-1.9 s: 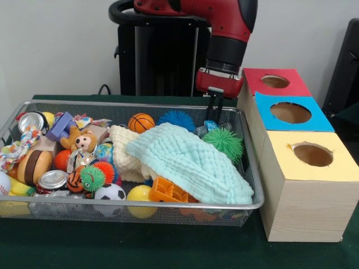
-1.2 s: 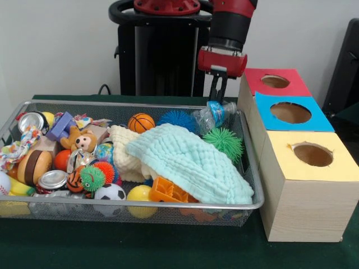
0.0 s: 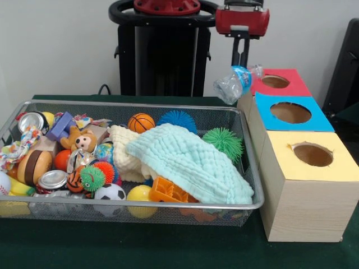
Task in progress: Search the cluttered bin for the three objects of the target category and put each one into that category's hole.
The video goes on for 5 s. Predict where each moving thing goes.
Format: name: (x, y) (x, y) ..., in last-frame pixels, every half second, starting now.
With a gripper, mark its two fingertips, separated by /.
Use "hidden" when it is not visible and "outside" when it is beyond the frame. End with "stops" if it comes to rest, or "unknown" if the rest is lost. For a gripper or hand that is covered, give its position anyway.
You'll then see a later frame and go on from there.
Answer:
crushed clear plastic bottle with blue label: (236, 83) (260, 81) (271, 79) (278, 80) (280, 83) (285, 89) (294, 93) (303, 94) stops
gripper: (236, 67)/(236, 67) (259, 67)/(259, 67) (271, 66)/(271, 66) (277, 65)/(277, 65) (276, 72)/(276, 72) (279, 80)/(279, 80) (291, 83)/(291, 83) (298, 86)/(298, 86) stops

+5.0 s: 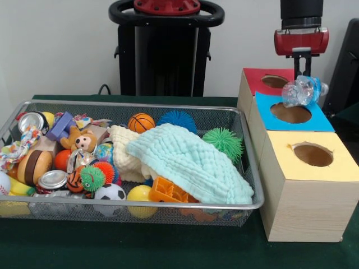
crushed clear plastic bottle with blue label: (303, 92) (288, 87) (276, 84) (274, 77) (266, 76) (253, 80) (219, 116) (210, 127) stops
gripper: (298, 86)/(298, 86) (284, 83)/(284, 83) (268, 83)/(268, 83) (273, 79)/(273, 79) (277, 82)/(277, 82) (266, 85)/(265, 85) (268, 85)/(268, 85) (266, 88)/(266, 88) (264, 85)/(264, 85) (267, 54)/(267, 54) (271, 42)/(271, 42)

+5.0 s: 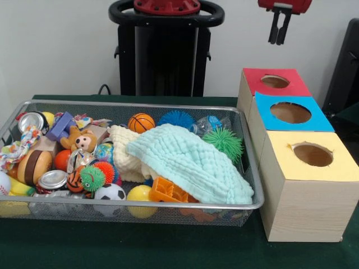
gripper: (271, 43)/(271, 43) (241, 50)/(241, 50) (218, 60)/(218, 60) (221, 68)/(221, 68) (217, 58)/(217, 58) (178, 31)/(178, 31) (190, 36)/(190, 36) (203, 46)/(203, 46) (210, 60)/(210, 60) (209, 71)/(209, 71) (208, 79)/(208, 79)

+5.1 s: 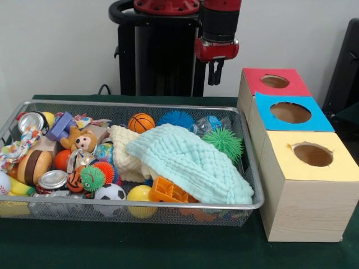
gripper: (210, 82)/(210, 82) (214, 87)/(214, 87) (212, 89)/(212, 89) (210, 94)/(210, 94) (206, 104)/(206, 104) (207, 109)/(207, 109) (208, 111)/(208, 111) (206, 109)/(206, 109) (201, 107)/(201, 107) (201, 106)/(201, 106) (204, 103)/(204, 103)

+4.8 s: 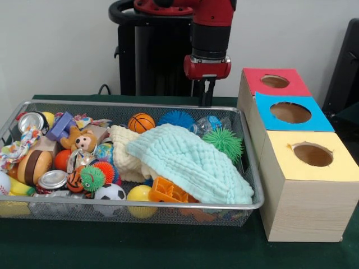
gripper: (202, 104)/(202, 104) (212, 102)/(212, 102) (221, 99)/(221, 99) (226, 99)/(226, 99) (227, 101)/(227, 101) (232, 105)/(232, 105) (231, 106)/(231, 106) (219, 114)/(219, 114) (207, 121)/(207, 121) (210, 126)/(210, 126) (207, 125)/(207, 125)

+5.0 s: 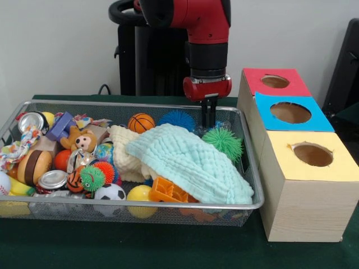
gripper: (207, 125)/(207, 125) (207, 125)/(206, 125) (213, 124)/(198, 126) (213, 123)/(198, 126) (212, 123)/(198, 126) (215, 122)/(201, 125) (216, 125)/(202, 128) (214, 131)/(202, 134) stops

